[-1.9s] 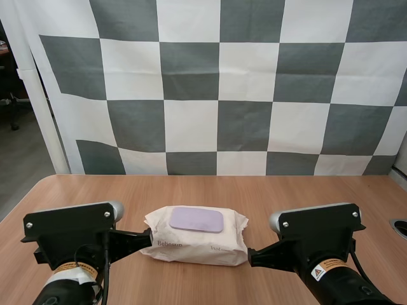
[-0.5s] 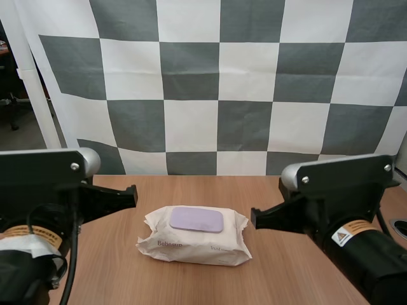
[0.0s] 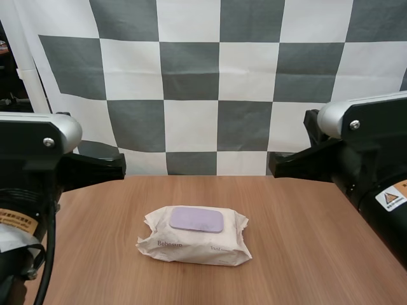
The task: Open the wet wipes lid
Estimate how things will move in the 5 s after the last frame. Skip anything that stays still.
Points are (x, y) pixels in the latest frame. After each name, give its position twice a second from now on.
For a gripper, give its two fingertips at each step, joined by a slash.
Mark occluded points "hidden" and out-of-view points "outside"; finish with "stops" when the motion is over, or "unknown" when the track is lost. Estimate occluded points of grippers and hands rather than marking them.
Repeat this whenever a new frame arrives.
wet wipes pack: (195, 235) (195, 235) (195, 235) (195, 235) (195, 235) (195, 235) (195, 235) (203, 231) (209, 230) stops
purple wipes lid: (196, 219) (196, 219) (196, 219) (196, 219) (196, 219) (196, 219) (196, 219) (205, 214) (212, 213) stops
robot's left gripper: (65, 121)/(65, 121) (93, 166)/(93, 166) (109, 196)/(136, 210) (117, 213)/(142, 242) (129, 220)/(148, 245) (140, 230)/(157, 255) (150, 235)/(167, 259) (172, 228)/(187, 249) (187, 237)/(189, 240) (190, 240)/(192, 243) (190, 241)/(191, 243)
robot's right gripper: (313, 117)/(313, 117) (296, 129)/(296, 129) (276, 179)/(306, 159) (276, 187)/(308, 157) (275, 186)/(306, 157) (274, 188)/(304, 159) (274, 189)/(303, 160) (274, 193)/(303, 164) (250, 214)/(268, 181) (234, 226)/(241, 192) (222, 230)/(227, 197)

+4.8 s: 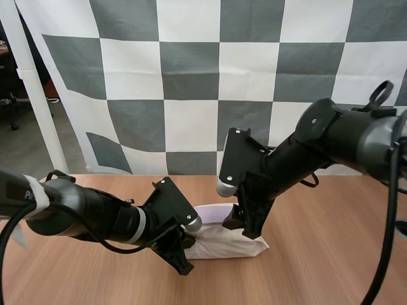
purple wipes lid: (213, 214) (213, 214) (213, 214) (213, 213) (212, 211) (212, 202) (212, 200) (214, 204) (215, 205) (217, 202) (219, 200)
robot's left gripper: (190, 241)/(192, 243) (190, 241)/(192, 244) (190, 242)/(192, 244) (190, 242)/(192, 245) (190, 243)/(191, 245) (190, 244)/(192, 246) (191, 245)/(192, 247) (190, 245)/(191, 247) (190, 245)/(191, 247) (180, 225)/(193, 248) (174, 190)/(186, 221)
robot's right gripper: (231, 226)/(237, 193) (221, 230)/(225, 196) (219, 229)/(224, 198) (221, 220)/(222, 212) (221, 209)/(221, 208) (221, 195)/(221, 194) (216, 188)/(216, 187) (223, 196)/(223, 196) (225, 202)/(225, 202) (240, 163)/(240, 163) (267, 138)/(267, 138)

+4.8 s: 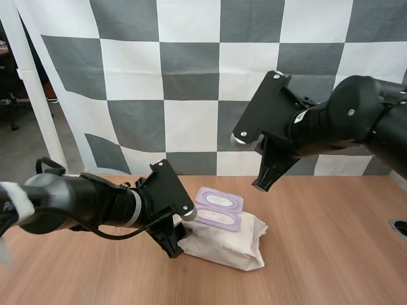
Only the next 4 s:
robot's left gripper: (175, 204)/(189, 232) (173, 169)/(186, 199) (169, 137)/(169, 137) (142, 117)/(142, 117) (118, 168)/(119, 168) (127, 200)/(127, 200) (116, 219)/(116, 219) (109, 217)/(109, 217) (109, 217)/(109, 217)
robot's right gripper: (262, 148)/(262, 148) (280, 113)/(280, 113) (295, 95)/(295, 95) (298, 101)/(298, 101) (294, 155)/(294, 155) (284, 197)/(284, 197) (287, 227)/(287, 227) stops

